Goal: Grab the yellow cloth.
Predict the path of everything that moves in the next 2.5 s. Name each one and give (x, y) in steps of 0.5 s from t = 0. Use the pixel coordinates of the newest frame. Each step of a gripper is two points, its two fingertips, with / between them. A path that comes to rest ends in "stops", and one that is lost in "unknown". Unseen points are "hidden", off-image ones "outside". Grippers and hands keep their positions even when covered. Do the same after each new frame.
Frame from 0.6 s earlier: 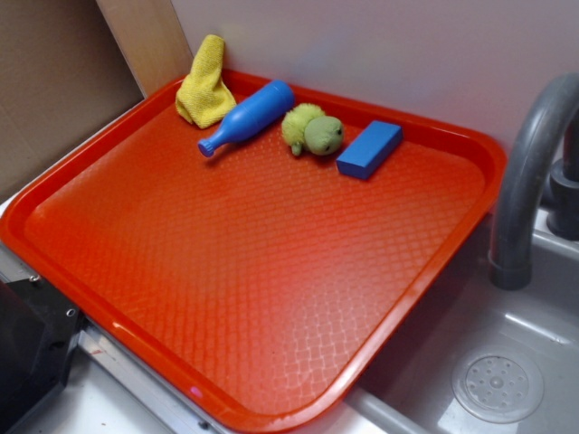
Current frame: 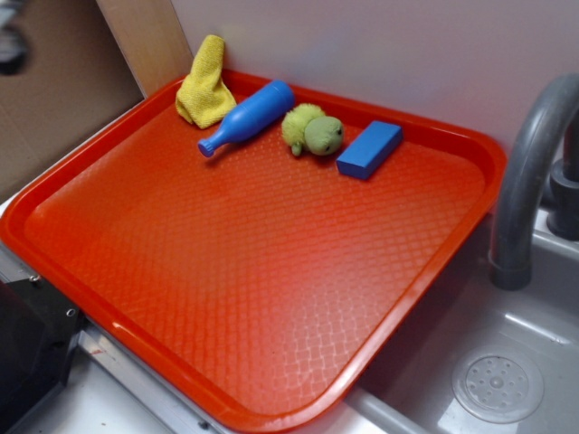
robot's right gripper: outside/(21, 53) (86, 63)/(136, 55) (84, 63)/(135, 54) (114, 80)/(163, 72) (160, 110)/(207, 106) (162, 97)/(207, 96)

